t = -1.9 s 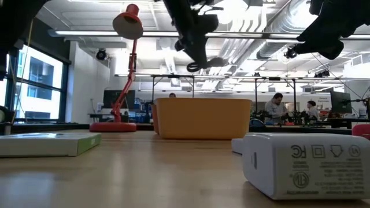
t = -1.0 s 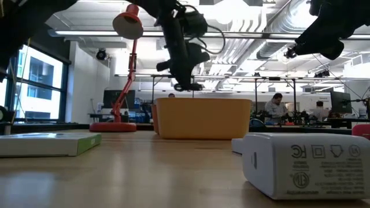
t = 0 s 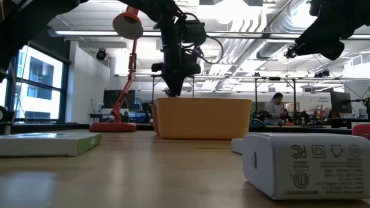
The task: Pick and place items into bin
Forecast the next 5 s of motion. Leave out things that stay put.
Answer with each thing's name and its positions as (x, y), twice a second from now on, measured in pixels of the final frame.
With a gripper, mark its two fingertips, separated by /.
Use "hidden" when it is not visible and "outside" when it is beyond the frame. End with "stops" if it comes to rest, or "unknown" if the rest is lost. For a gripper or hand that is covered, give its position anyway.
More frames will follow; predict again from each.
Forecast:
robot's left gripper: (175, 89)/(178, 90) (181, 85)/(184, 85) (183, 47)/(177, 42) outside outside (138, 31)/(124, 26) (112, 28)/(95, 24) (102, 8)/(86, 4) (102, 5)/(89, 2) stops
robot's right gripper: (296, 45)/(295, 54) (298, 47)/(296, 56) (302, 48)/(299, 58) (305, 46)/(302, 57) (353, 28)/(335, 47) outside/(356, 68) outside/(359, 105) outside/(357, 132) outside/(352, 137) outside/(354, 142) outside/(346, 137)

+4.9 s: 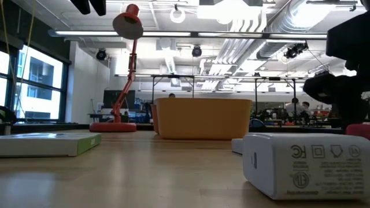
red wall charger: (361, 136) (360, 136) (358, 136) (357, 129) (333, 105) (284, 76) (261, 75) (239, 69) (228, 74) (229, 78) (219, 93)
robot's left gripper: (104, 5)/(91, 3) (107, 4)/(95, 3) (108, 4)/(95, 3) (108, 4)/(96, 3) (111, 4)/(100, 3) (114, 3)/(103, 3) (115, 3)/(105, 3) (119, 2)/(111, 3) stops
robot's right gripper: outside/(349, 139) outside/(346, 136) outside/(346, 136) outside/(347, 135) (347, 98)/(324, 100) (280, 73)/(274, 75) (256, 74)/(254, 74) (236, 61)/(234, 64) (224, 68)/(223, 72) (224, 73)/(224, 76) (215, 80)/(219, 82)

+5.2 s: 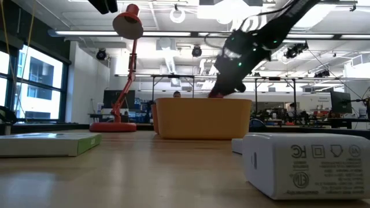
robot's left gripper: (116, 3)/(109, 3) (119, 2)/(112, 3) (120, 2)/(114, 3) (121, 1)/(115, 2) outside (181, 13)/(166, 3) (183, 18)/outside (200, 52)/(200, 40) (215, 75)/(210, 53) (237, 88)/(243, 68) (267, 60)/(278, 39)
robot's right gripper: (210, 94)/(214, 96) (221, 106)/(225, 107) (221, 106)/(226, 108) (220, 78)/(222, 82) (268, 22)/(255, 36) outside/(282, 1) outside/(287, 7) (324, 66)/(317, 96) outside/(363, 97) outside/(369, 101) outside/(363, 94)

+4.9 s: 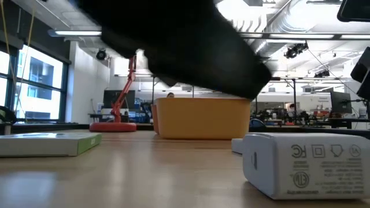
white wall charger: (308, 166) (308, 166) (308, 166) (308, 166) (307, 167) (305, 170) (299, 159) (291, 106) (284, 53) (260, 49) (232, 59)
robot's left gripper: (259, 70)/(269, 51) (227, 94)/(216, 76) (169, 143)/(151, 140) (158, 115)/(143, 111) (154, 120)/(140, 118) (150, 122)/(136, 122) (151, 122)/(137, 122) (125, 135)/(111, 139) (119, 134)/(105, 139) (153, 118)/(147, 120) (164, 111)/(162, 111)
robot's right gripper: outside/(363, 96) outside/(335, 39) (338, 44)/(272, 78) (321, 94)/(267, 111) (348, 128)/(268, 135) (348, 203)/(266, 174) (333, 200)/(272, 177) (309, 131)/(270, 129) (286, 58)/(268, 62) (250, 48)/(247, 44) (230, 66)/(230, 61)

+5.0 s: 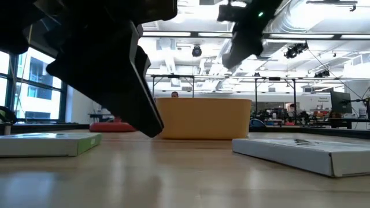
white wall charger: (232, 59) (226, 76) (220, 93) hidden hidden hidden hidden hidden hidden hidden hidden
robot's left gripper: (164, 111)/(162, 111) (171, 106)/(172, 106) (173, 103)/(176, 103) (175, 101)/(179, 101) (175, 101)/(179, 101) (177, 100)/(182, 99) (211, 82)/(219, 75) (228, 112)/(238, 107) (244, 115)/(259, 106) (272, 122)/(295, 115) (262, 127)/(284, 121)
robot's right gripper: (230, 66)/(230, 61) (221, 76)/(224, 73) (217, 103)/(219, 99) (222, 111)/(225, 108) (216, 110)/(219, 108) (217, 106)/(221, 104) (244, 44)/(245, 54) (312, 35)/(310, 64) (321, 51)/(326, 83) (338, 81)/(352, 115) (343, 89)/(360, 127)

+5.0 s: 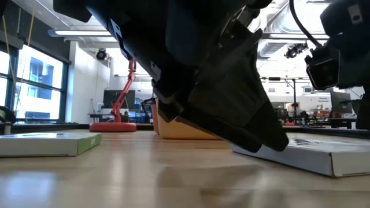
flat white product box: (309, 154) (308, 154) (306, 154) (305, 155) (304, 155) (306, 156) (306, 156) (309, 142) (310, 143) (312, 138) (313, 135)
robot's left gripper: (262, 127)/(284, 121) (248, 135)/(268, 132) (252, 144)/(272, 143) (241, 123)/(258, 120) (260, 99)/(280, 93) (261, 125)/(282, 123) (257, 133)/(277, 132) (247, 138)/(265, 140) (245, 143)/(263, 146) (247, 139)/(266, 141) (254, 134)/(274, 136)
robot's right gripper: (343, 89)/(360, 127) (336, 122)/(354, 157) (319, 122)/(337, 159) (318, 121)/(334, 158) (317, 121)/(333, 157) (314, 120)/(330, 157) (317, 119)/(333, 156) (317, 117)/(333, 155) (307, 111)/(317, 140) (302, 110)/(307, 127) (302, 108)/(306, 122)

